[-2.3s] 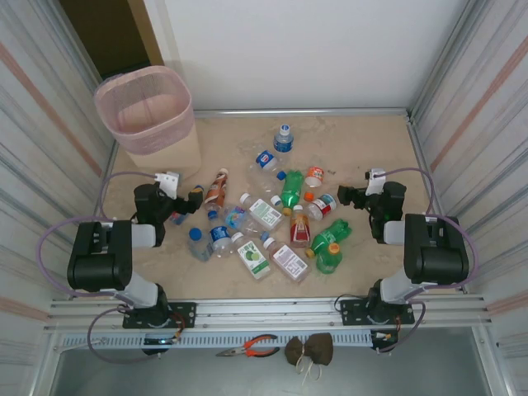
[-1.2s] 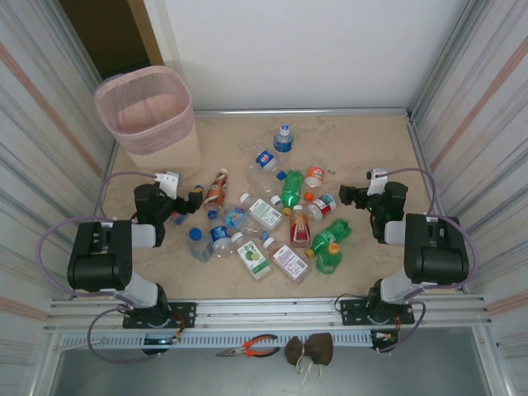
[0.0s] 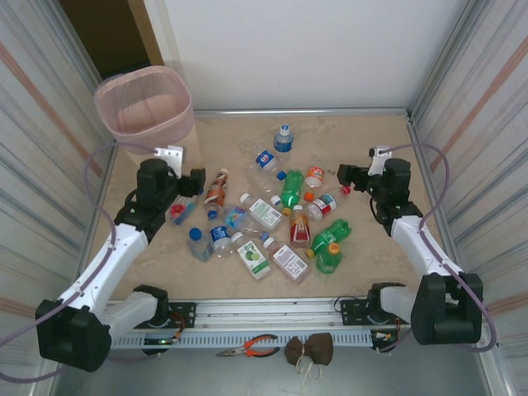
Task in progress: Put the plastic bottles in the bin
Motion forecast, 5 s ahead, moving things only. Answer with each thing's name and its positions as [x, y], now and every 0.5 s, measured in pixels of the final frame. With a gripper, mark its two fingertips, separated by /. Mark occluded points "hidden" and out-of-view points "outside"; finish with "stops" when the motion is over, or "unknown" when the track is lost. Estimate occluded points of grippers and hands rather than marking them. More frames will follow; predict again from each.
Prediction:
pink-lined waste bin: [153, 125] [153, 125] [153, 125] [153, 127] [153, 133] [158, 134] [164, 132] stops
robot's left gripper: [176, 165]/[200, 169] [188, 106]/[208, 110] [187, 92]/[202, 96] [189, 109]/[196, 110] [188, 120]/[192, 121] [200, 122]/[204, 124] [195, 114]/[204, 118] [179, 139]/[191, 144] [178, 198]/[197, 203] [184, 230]/[212, 237] [193, 238]/[218, 243]
robot's right gripper: [343, 165]/[368, 166] [346, 159]/[368, 163] [345, 163]/[368, 168] [343, 163]/[365, 168] [336, 163]/[358, 167] [336, 163]/[358, 167] [336, 163]/[358, 167] [338, 164]/[360, 168] [337, 166]/[359, 170] stops

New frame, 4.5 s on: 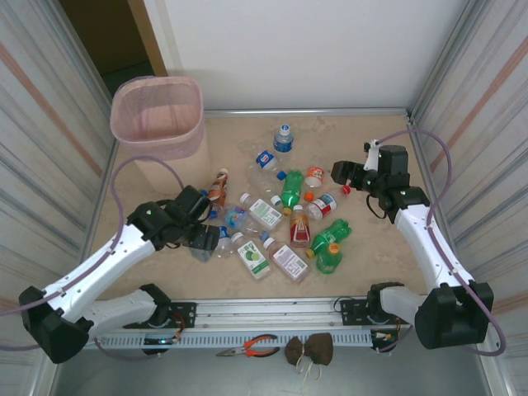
clear square bottle with blue cap: [199, 246] [200, 247] [200, 247] [197, 231] [187, 187] [168, 136] [157, 105] hidden hidden hidden hidden
robot's left gripper: [184, 231]/[212, 238] [194, 239]/[218, 244] [198, 240]/[216, 243] [195, 232]/[211, 235] [193, 164]/[211, 169] [155, 95]/[175, 99] [153, 95]/[170, 96] [174, 126]/[187, 126] [177, 137]/[193, 136] [171, 124]/[190, 123] [173, 105]/[194, 110]

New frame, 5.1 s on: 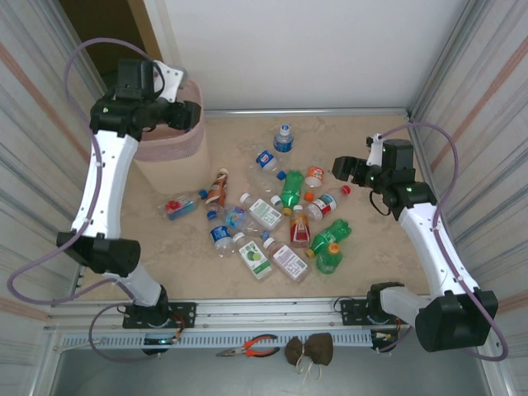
robot's left gripper: [176, 106]/[197, 112] [205, 156]/[219, 173] [194, 198]/[206, 217] [185, 207]/[196, 226] [168, 198]/[182, 218] [172, 202]/[185, 221] [179, 209]/[190, 224] [178, 204]/[188, 217] [189, 192]/[198, 204] [184, 177]/[197, 189] [170, 200]/[190, 212]

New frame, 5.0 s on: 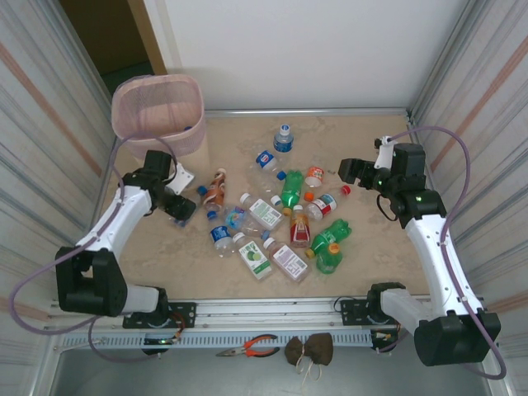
blue-capped bottle with red flower label: [186, 208] [186, 208] [184, 205] [177, 160] [170, 115] [163, 74] [161, 104] hidden hidden [169, 141] hidden
robot's left gripper: [169, 198]/[189, 210] [176, 209]/[194, 220] [181, 214]/[192, 220] [190, 195]/[200, 203] [192, 145]/[203, 155] [161, 90]/[176, 95] [156, 118]/[169, 120] [162, 147]/[174, 149] [159, 160]/[175, 163] [158, 150]/[178, 153] [153, 132]/[176, 135]
robot's right gripper: [343, 165]/[368, 168] [343, 165]/[368, 168] [344, 169]/[368, 173] [344, 169]/[369, 172] [345, 167]/[370, 170] [345, 167]/[370, 170] [345, 167]/[370, 170] [344, 166]/[369, 169] [341, 164]/[365, 167] [338, 167]/[363, 170] [318, 165]/[340, 162]

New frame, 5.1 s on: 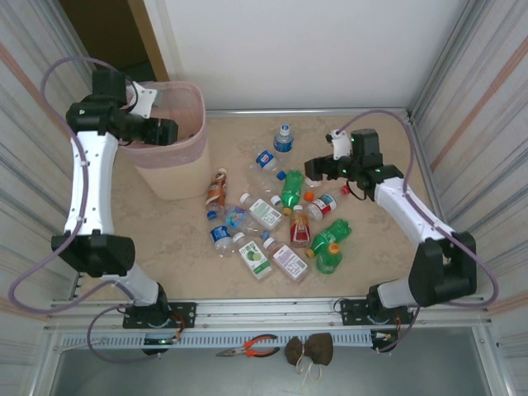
blue-label bottle with white cap: [283, 142] [283, 142] [283, 142] [282, 142] [291, 139] [299, 137] [290, 155] [279, 171] [276, 173] [276, 173] [253, 144]
robot's left gripper: [152, 131]/[175, 134] [158, 140]/[181, 144] [155, 141]/[179, 147] [157, 144]/[180, 150] [168, 139]/[188, 149] [215, 141]/[229, 160] [259, 163]/[263, 189] [277, 176]/[275, 202] [278, 183]/[275, 204] [277, 184]/[274, 202] [248, 147]/[254, 164]
robot's right gripper: [307, 165]/[328, 158] [283, 148]/[302, 138] [273, 146]/[288, 137] [273, 146]/[284, 139] [283, 130]/[295, 122] [290, 142]/[301, 133] [285, 167]/[292, 154] [274, 184]/[279, 169] [271, 187]/[275, 172] [273, 189]/[282, 165] [295, 188]/[313, 159]

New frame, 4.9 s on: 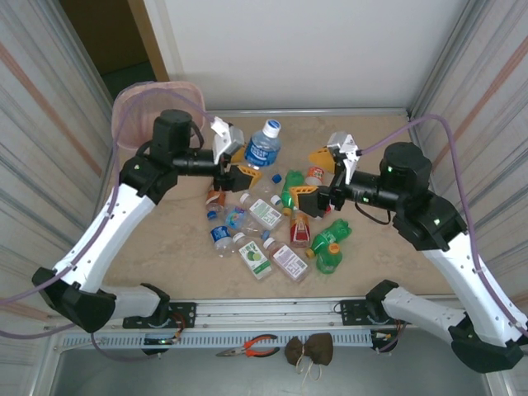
blue-label bottle with white cap: [261, 151] [199, 99] [175, 90] [181, 115] hidden hidden hidden hidden hidden hidden hidden
robot's left gripper: [257, 157]/[261, 175] [187, 99]/[200, 107] [172, 103]/[185, 103] [178, 132]/[189, 128] [185, 159]/[200, 154] [181, 158]/[200, 151] [178, 149]/[199, 141] [170, 128]/[193, 121] [172, 126]/[195, 119] [176, 128]/[199, 121] [177, 126]/[199, 120]
robot's right gripper: [292, 188]/[309, 159] [298, 189]/[318, 160] [299, 187]/[321, 158] [301, 189]/[323, 161] [302, 190]/[325, 162] [305, 191]/[330, 165] [313, 210]/[337, 189] [318, 234]/[341, 225] [320, 248]/[348, 247] [317, 252]/[342, 253] [319, 253]/[339, 254]

